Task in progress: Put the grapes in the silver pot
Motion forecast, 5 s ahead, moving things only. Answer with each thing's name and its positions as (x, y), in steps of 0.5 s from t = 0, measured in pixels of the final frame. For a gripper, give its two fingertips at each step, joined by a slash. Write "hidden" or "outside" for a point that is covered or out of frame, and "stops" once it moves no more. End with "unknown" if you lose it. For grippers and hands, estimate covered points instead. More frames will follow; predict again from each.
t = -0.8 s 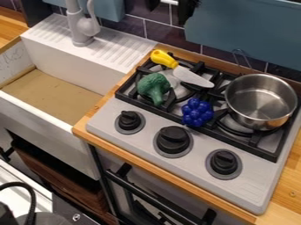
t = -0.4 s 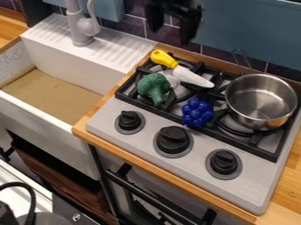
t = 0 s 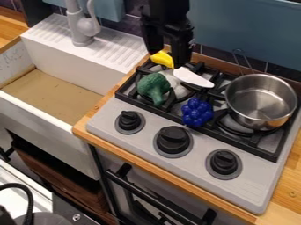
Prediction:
blue toy grapes: (197, 112) (197, 112) (197, 112) (197, 112) (197, 112) (197, 112) (195, 113) (191, 99) (203, 73) (229, 80) (256, 87)
black robot gripper: (154, 54)/(179, 68) (160, 71)/(184, 87) (167, 86)/(192, 105) (170, 100)/(197, 116) (182, 110)/(210, 129) (181, 113)/(210, 130) (180, 114)/(207, 130) (176, 101)/(202, 115) (184, 77)/(217, 88) (210, 84)/(245, 95) (235, 91)/(272, 101)

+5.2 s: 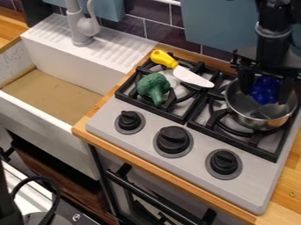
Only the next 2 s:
blue toy grapes: (267, 90) (257, 105) (254, 106) stops
black robot gripper: (245, 94)/(283, 104) (245, 89)/(289, 100) (232, 75)/(275, 84) (198, 49)/(239, 56) (177, 47)/(214, 54)

